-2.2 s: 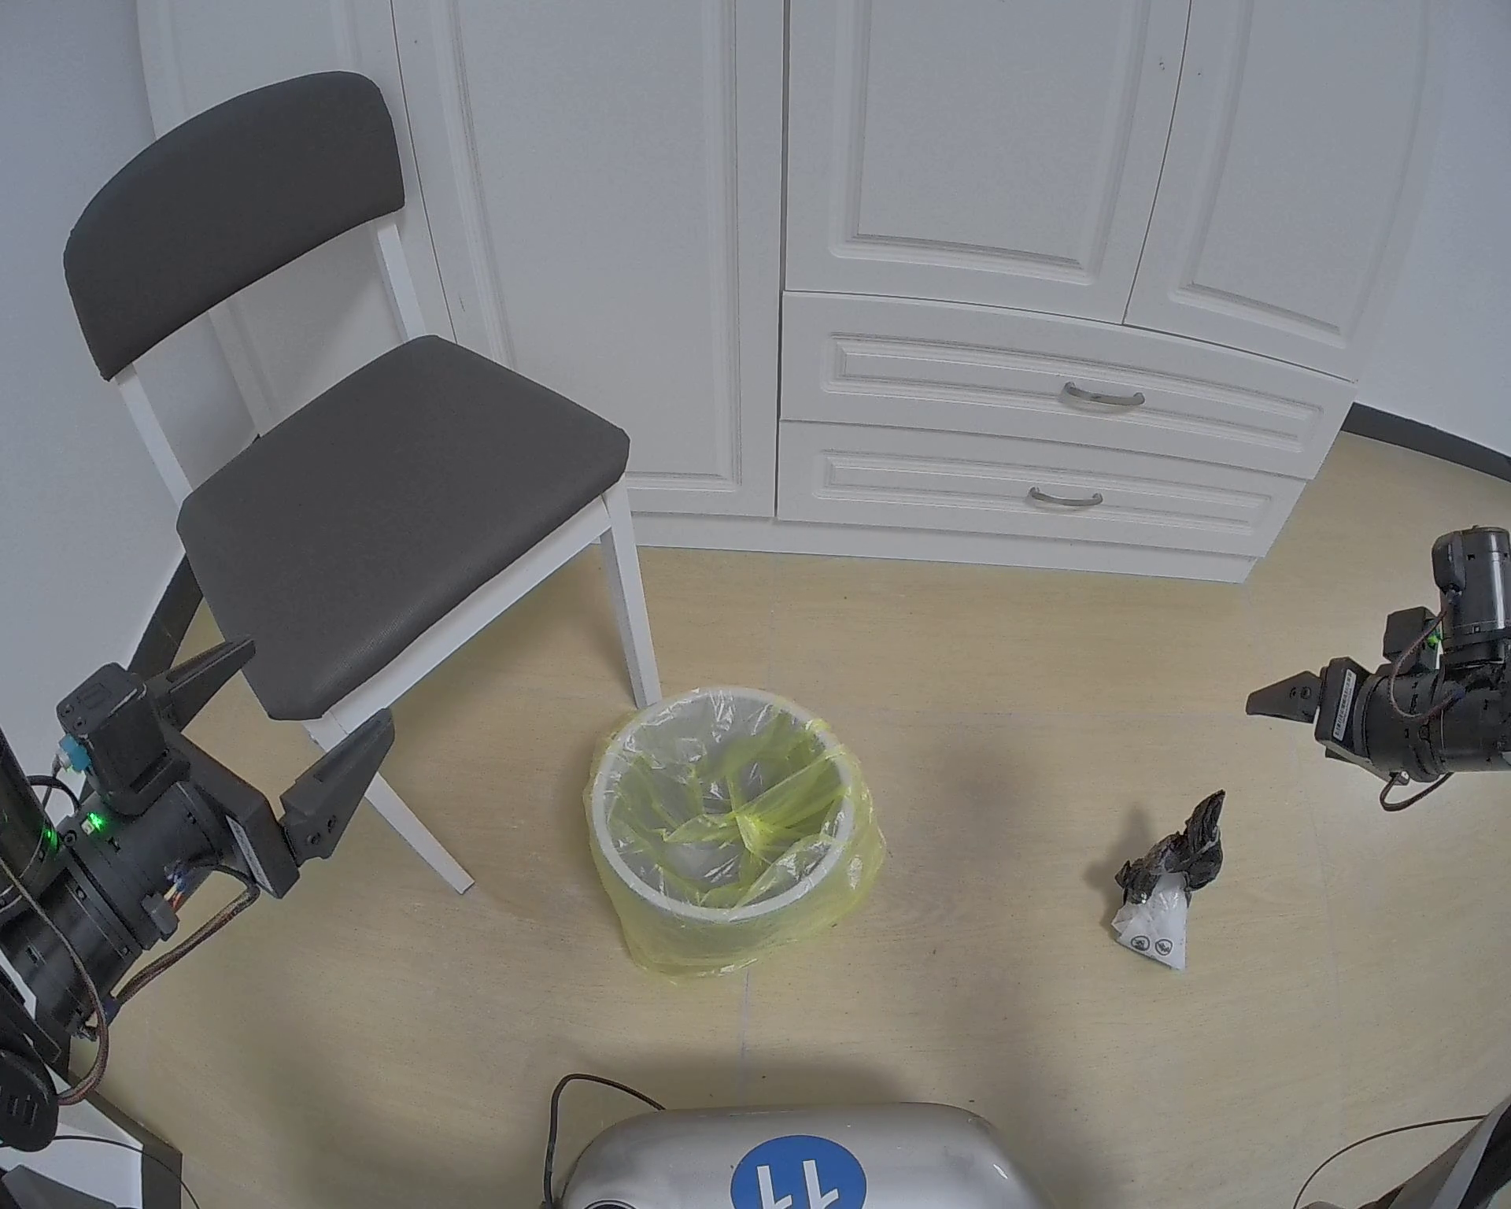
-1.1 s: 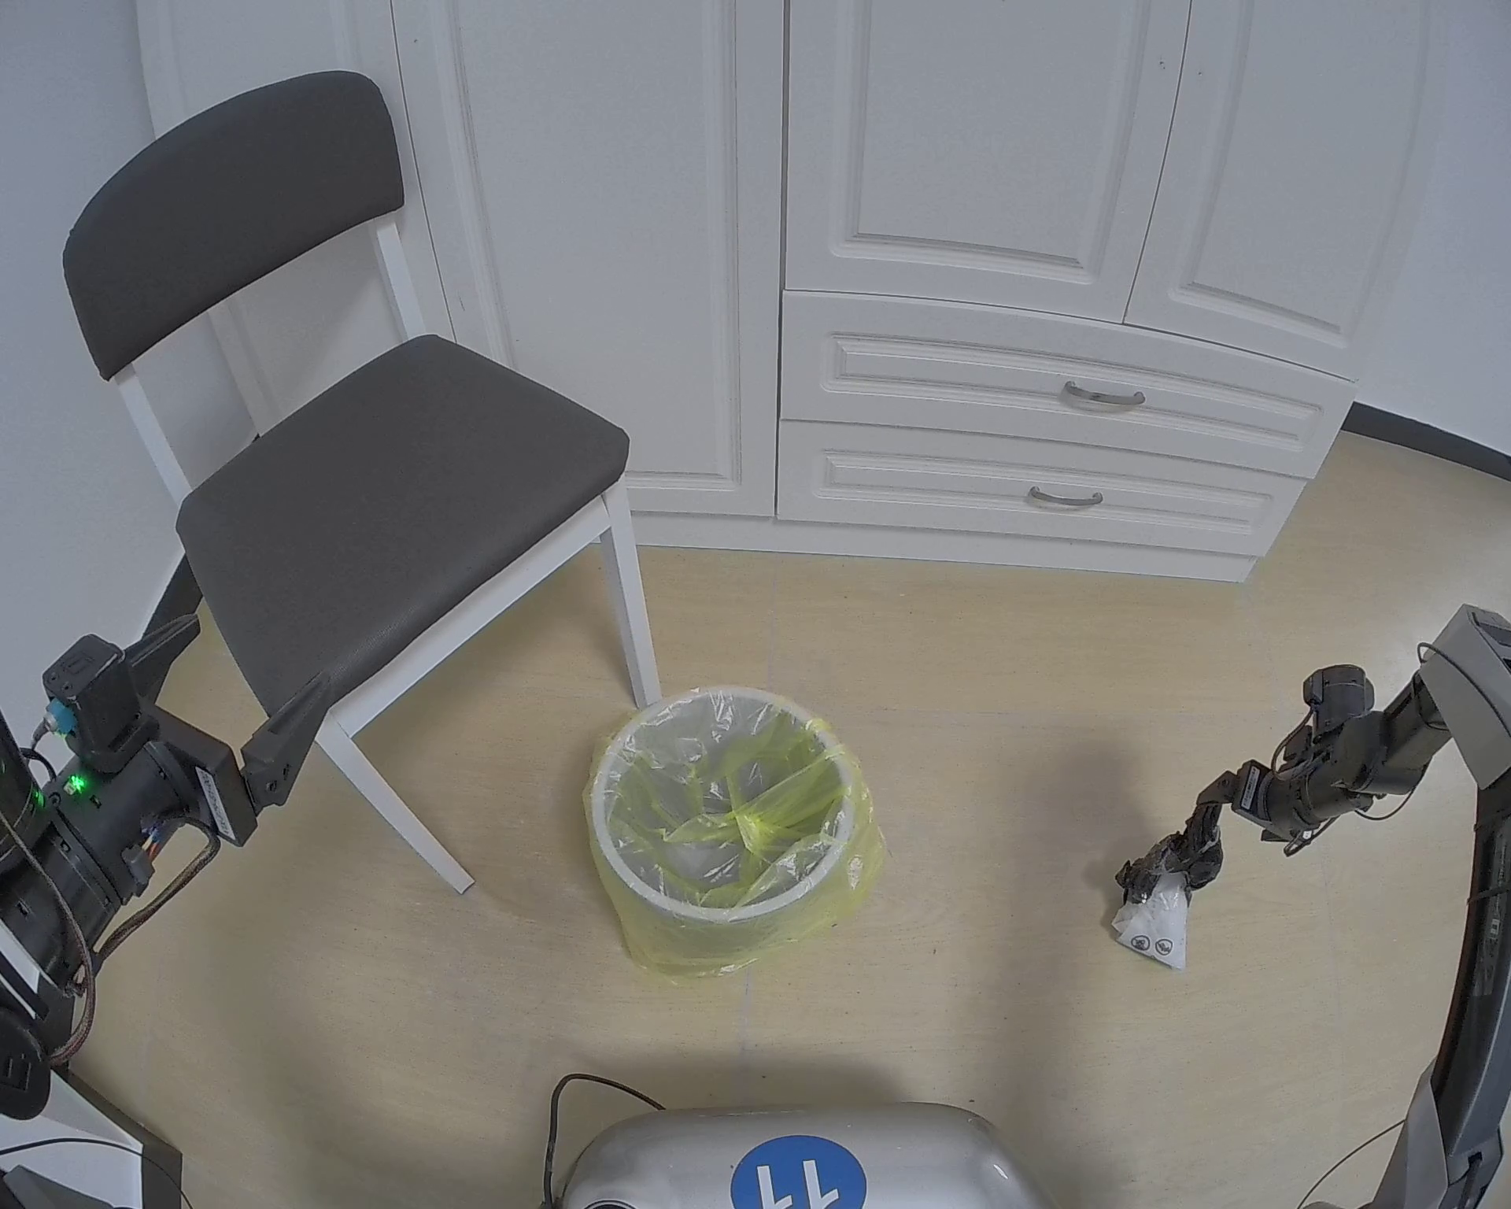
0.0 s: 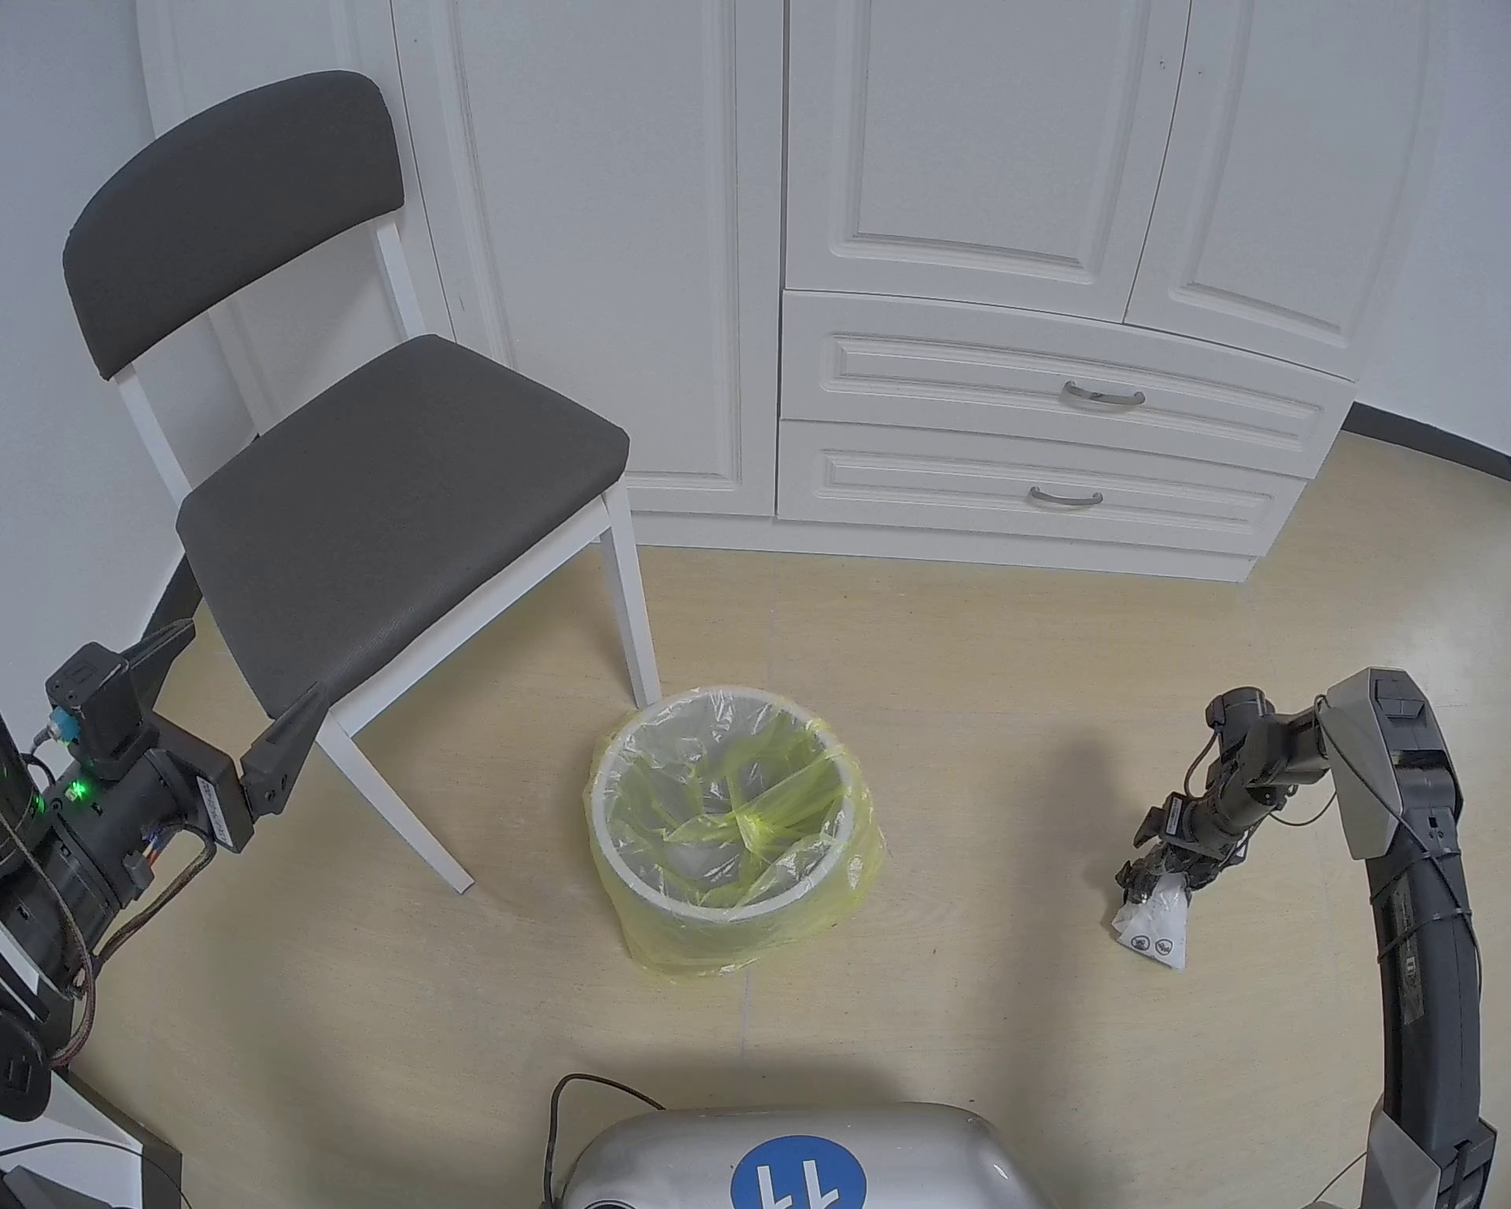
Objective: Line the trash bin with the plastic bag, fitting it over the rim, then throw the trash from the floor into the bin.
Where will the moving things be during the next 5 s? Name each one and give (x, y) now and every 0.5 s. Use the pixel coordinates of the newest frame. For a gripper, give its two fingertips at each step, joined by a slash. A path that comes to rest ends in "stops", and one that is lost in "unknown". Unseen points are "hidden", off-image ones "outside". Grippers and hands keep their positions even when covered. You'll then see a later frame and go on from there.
crumpled black and white plastic trash: (1166, 885) (1166, 883) (1170, 871) (1173, 859) (1190, 805) (1124, 709) (1036, 639) (898, 582) (771, 666) (737, 749) (730, 747)
robot's left gripper: (189, 630)/(316, 687) (168, 611)/(294, 663) (179, 619)/(304, 675) (182, 621)/(307, 677) (162, 597)/(288, 651) (120, 567)/(248, 618) (89, 549)/(218, 606) (84, 552)/(214, 613) (85, 555)/(215, 619) (88, 555)/(219, 621) (101, 574)/(235, 654)
robot's right gripper: (1142, 845)/(1209, 867) (1139, 841)/(1202, 869) (1141, 844)/(1201, 872) (1185, 840)/(1189, 842) (1207, 772)/(1211, 774) (1156, 691)/(1162, 692) (1064, 626)/(1071, 626) (920, 556)/(927, 558) (767, 701)/(774, 702) (753, 759)/(758, 760) (740, 740)/(744, 743)

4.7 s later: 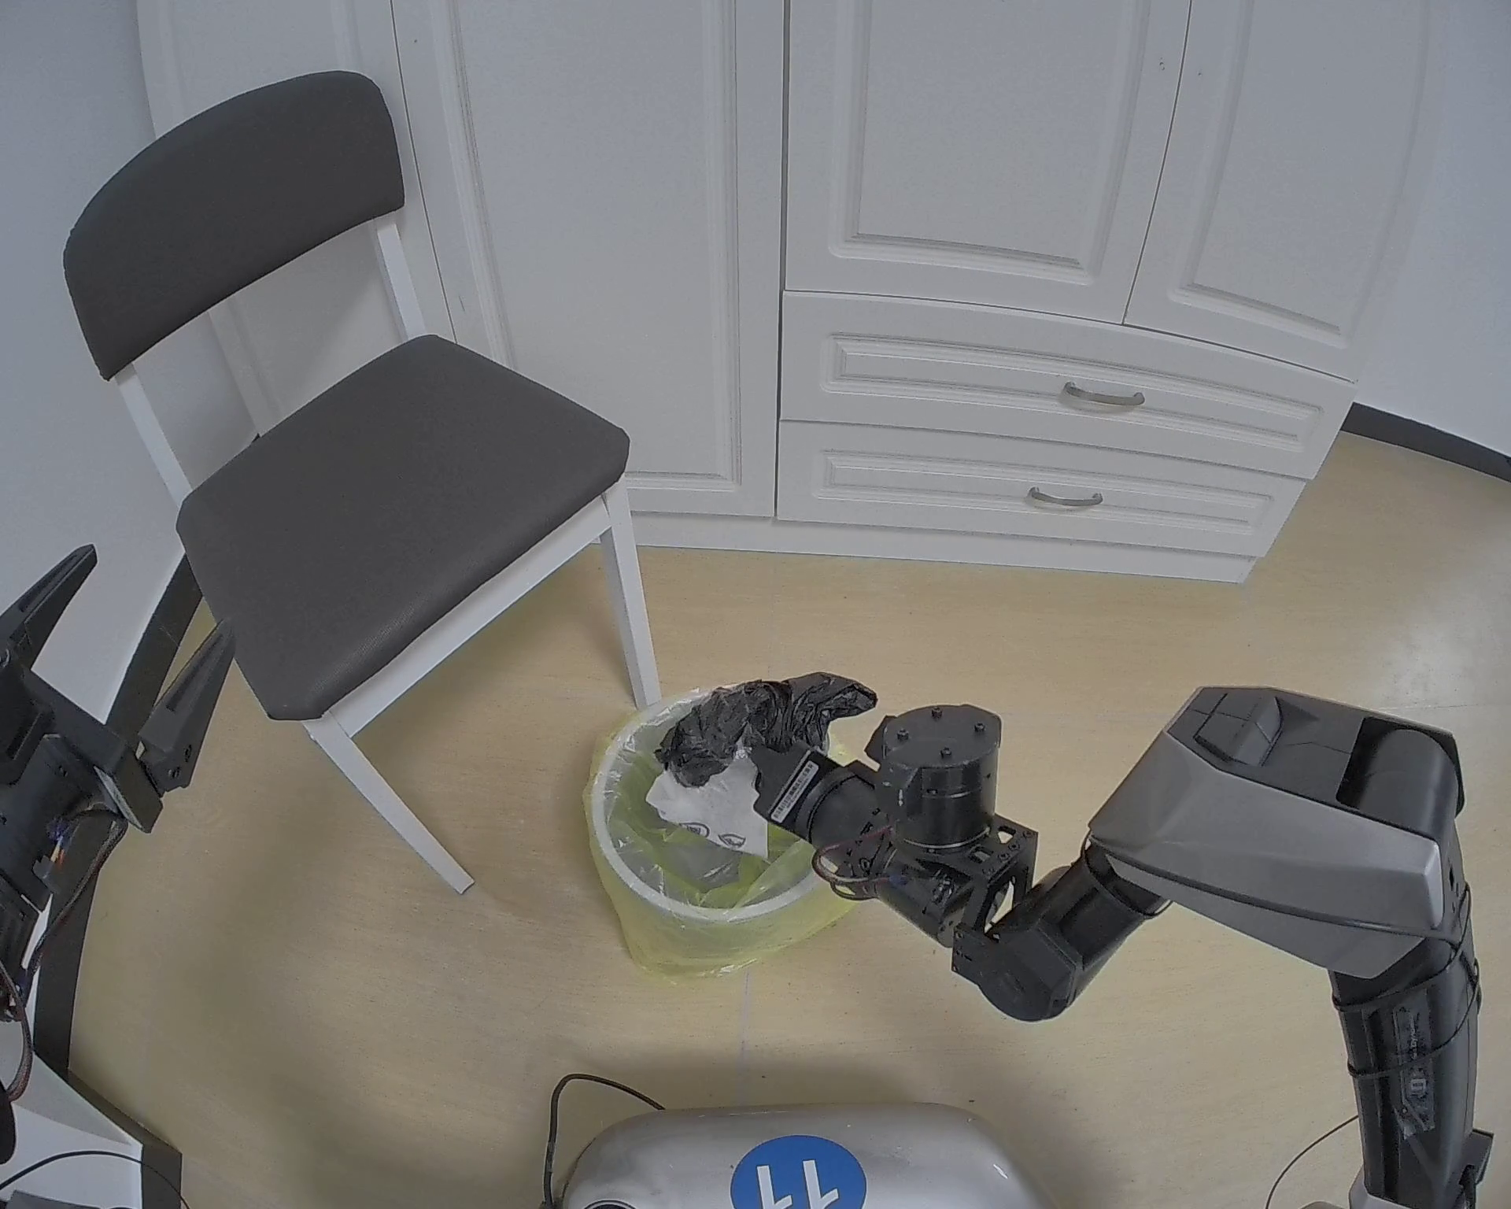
crumpled black and white plastic trash: (741, 756) (722, 741) (741, 772) (760, 803) (743, 813) (726, 823) (721, 810) (736, 763) (739, 779) stops
robot's left gripper: (89, 557)/(221, 626) (120, 587)/(257, 680) (150, 613)/(288, 716) (139, 602)/(277, 703) stops
robot's right gripper: (758, 754)/(763, 757) (731, 742)/(735, 745) (750, 749)/(754, 751) (771, 810)/(776, 812) (738, 800)/(742, 801) (725, 863)/(730, 864) (734, 825)/(739, 826) (745, 770)/(749, 771) (753, 757)/(759, 759) (744, 824)/(749, 825) (739, 790)/(744, 792)

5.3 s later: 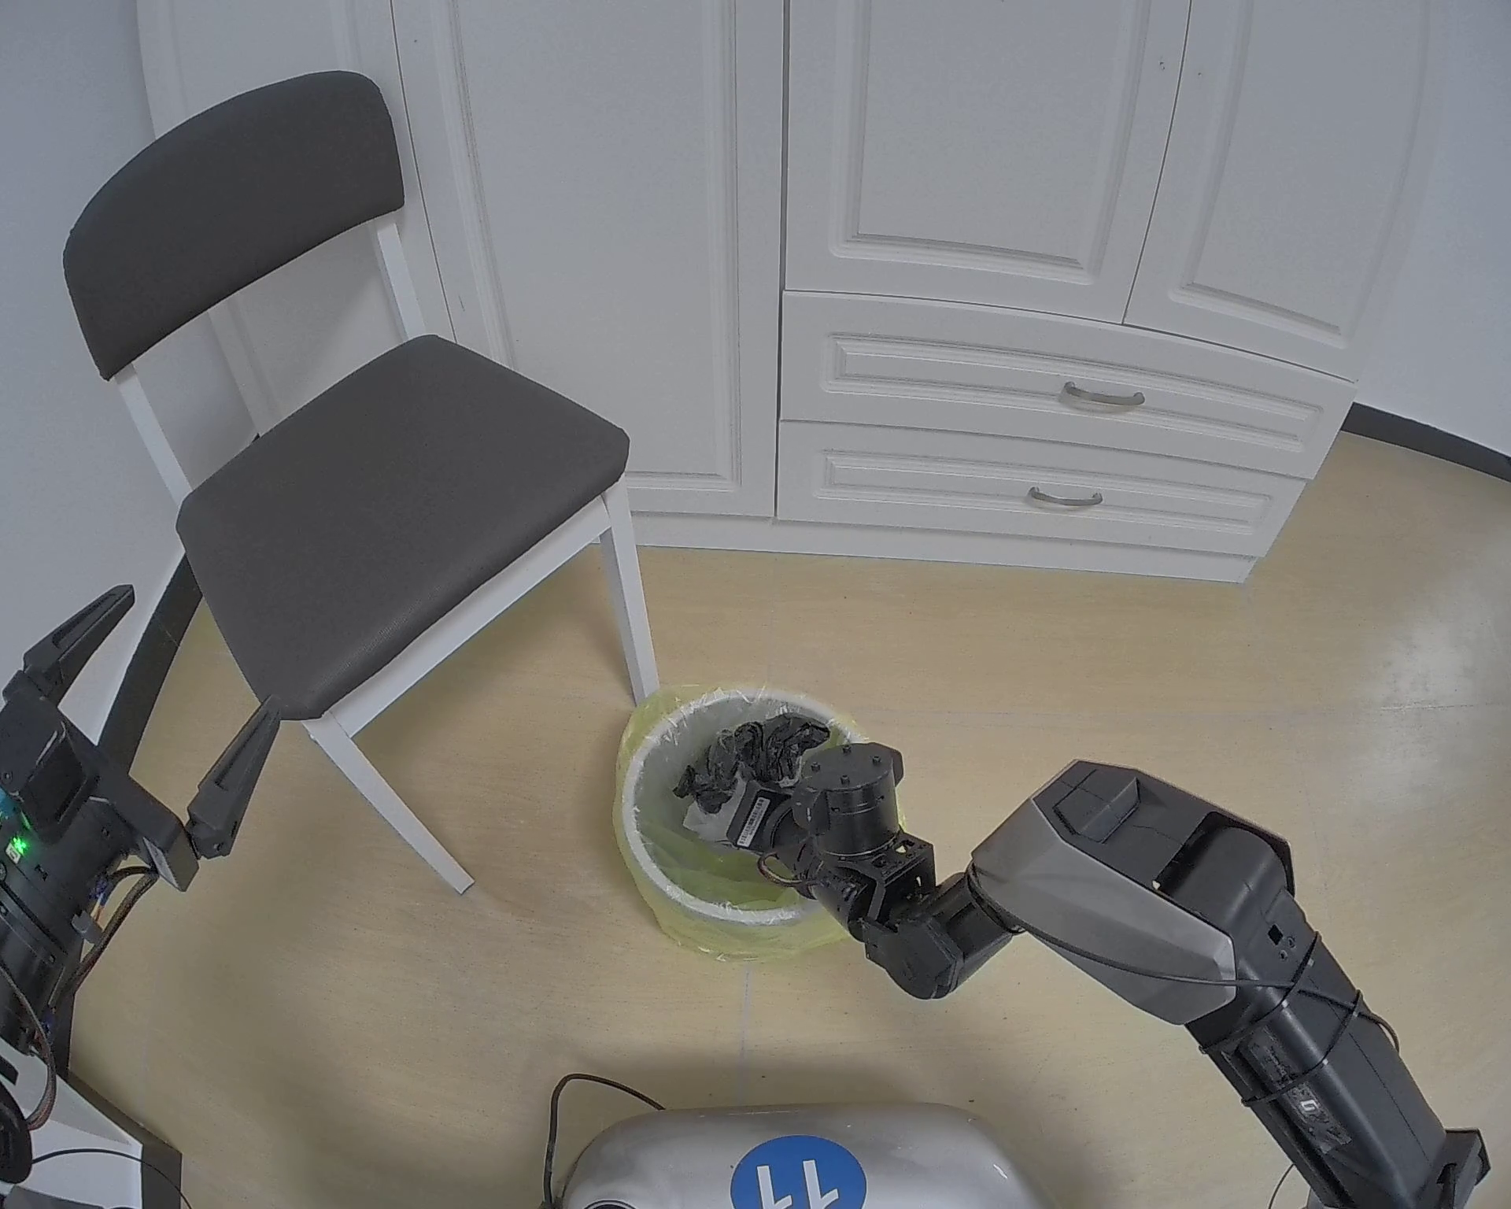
robot's left gripper: (127, 596)/(266, 700) (122, 593)/(261, 696) (122, 593)/(261, 697) (122, 593)/(261, 697) (122, 593)/(261, 696) (124, 595)/(263, 699) (214, 659)/(352, 781) (443, 774)/(560, 862) (497, 751)/(593, 795) (526, 737)/(614, 759) (553, 749)/(637, 766)
robot's right gripper: (754, 784)/(759, 785) (757, 796)/(764, 797) (712, 785)/(804, 807) (709, 748)/(804, 772) (717, 718)/(834, 707) (802, 737)/(923, 685) (875, 718)/(991, 657) (926, 672)/(1044, 617) (962, 640)/(1080, 590) stops

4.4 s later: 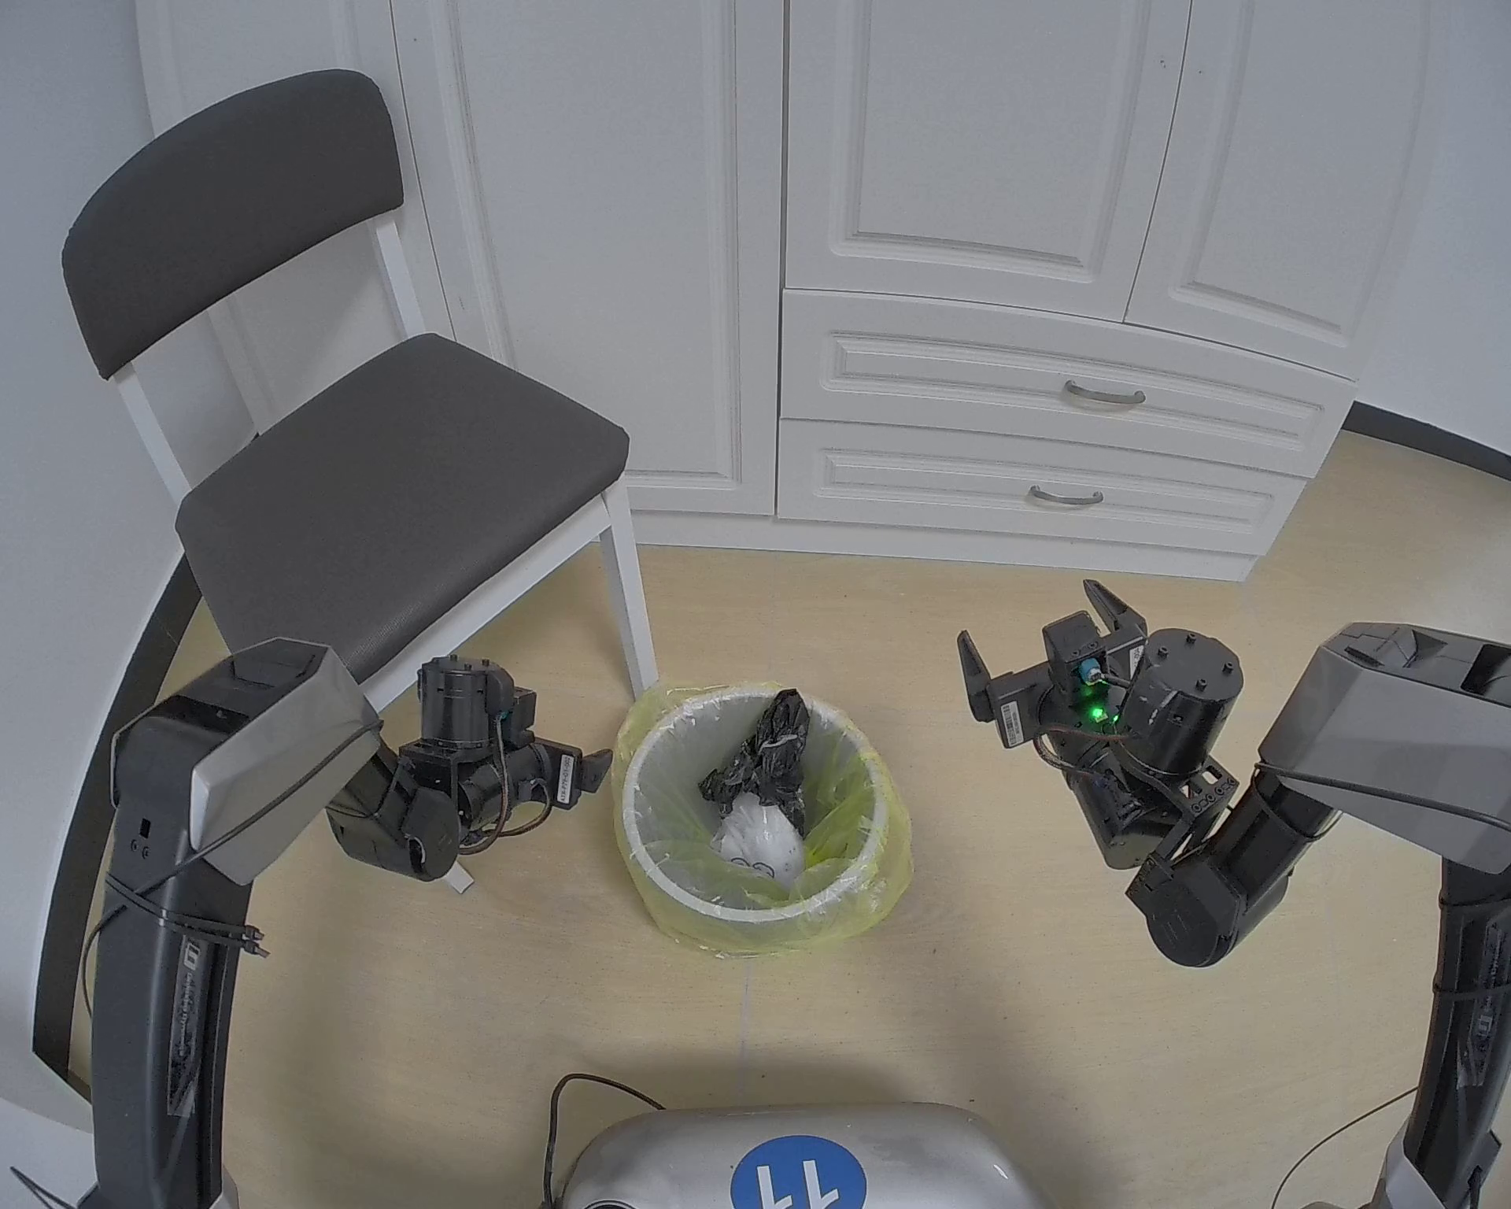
robot's left gripper: (514, 729)/(604, 752) (551, 748)/(636, 766) (561, 766)/(642, 782) (562, 792)/(641, 809) (490, 788)/(573, 815) (454, 809)/(546, 853) (396, 750)/(506, 797) (262, 620)/(379, 657) (42, 519)/(138, 511) outside outside
robot's right gripper: (969, 637)/(1086, 589) (969, 646)/(1082, 599) (968, 659)/(1079, 610) (967, 666)/(1077, 617) (975, 677)/(1085, 625) (998, 728)/(1109, 682) (1049, 827)/(1160, 809) (1218, 751)/(1324, 749) (1486, 543)/outside outside outside

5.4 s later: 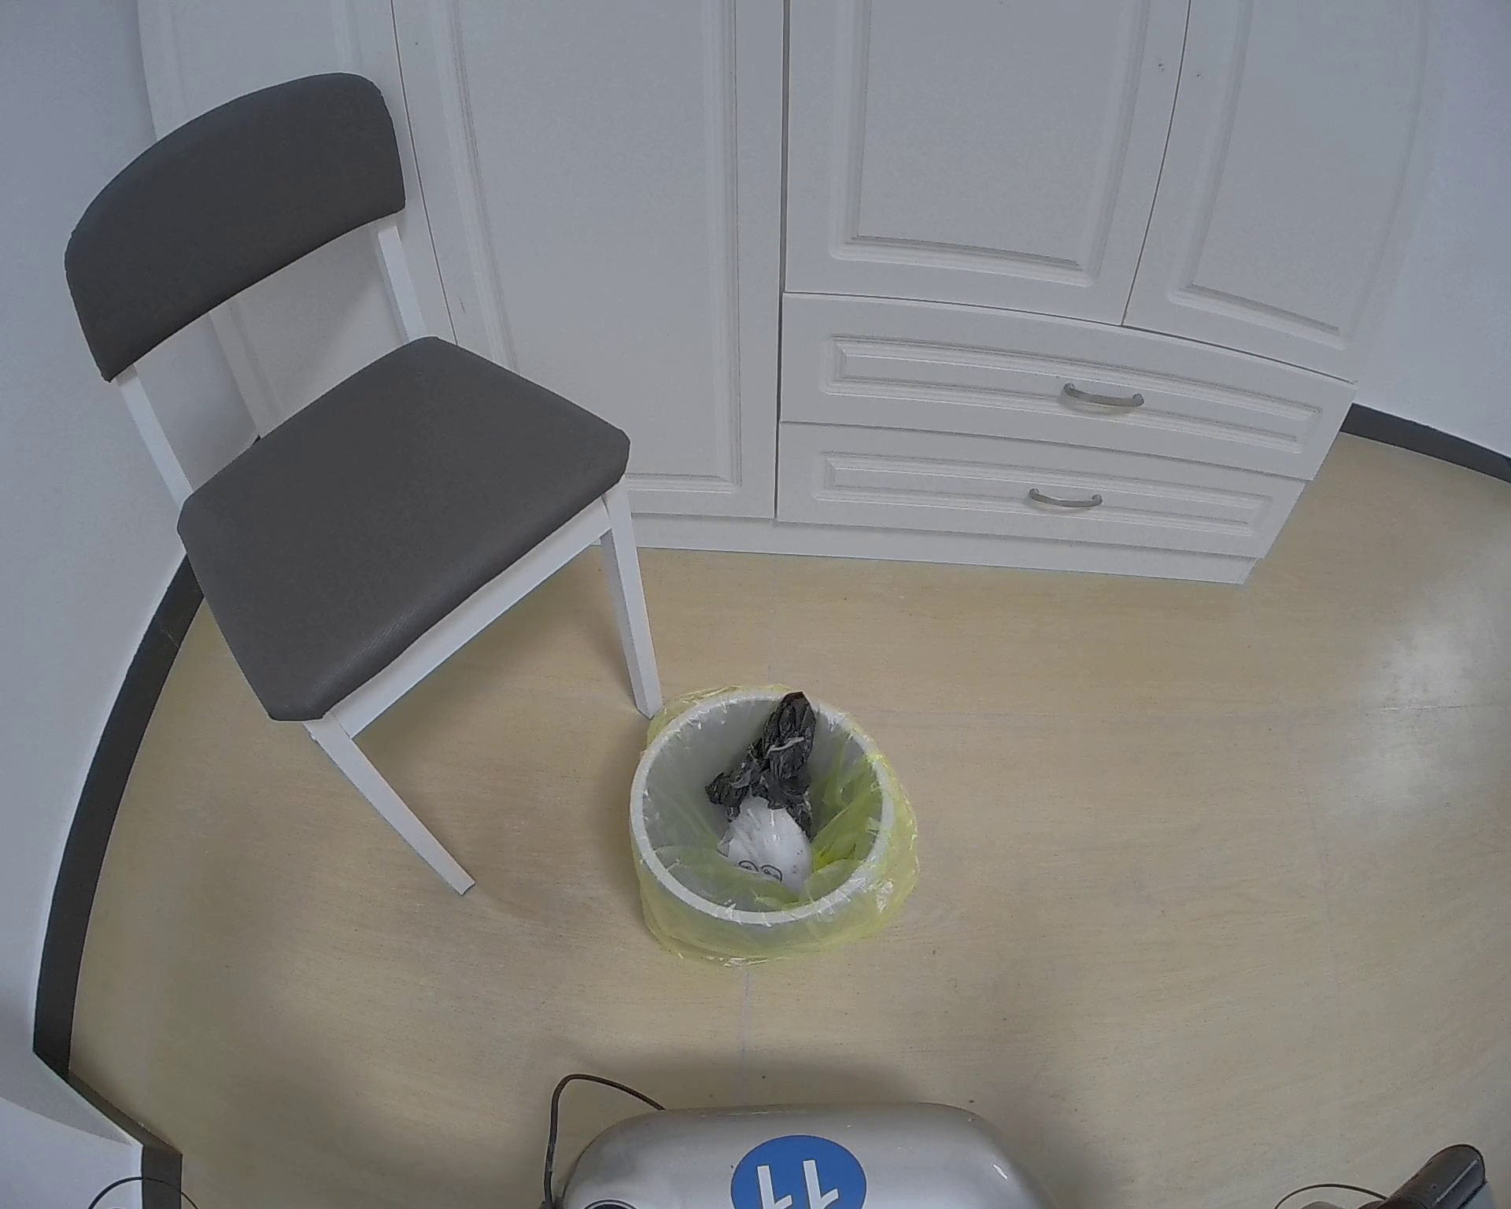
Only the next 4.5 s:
robot's left gripper: outside outside outside outside outside outside/(81, 994) (15, 992)/(112, 1019) (54, 1007)/(157, 1054) (68, 1013)/(177, 1070) (68, 1013)/(178, 1071)
robot's right gripper: outside outside outside outside outside outside outside outside (1432, 1002)/outside (1402, 1034)/(1486, 972)

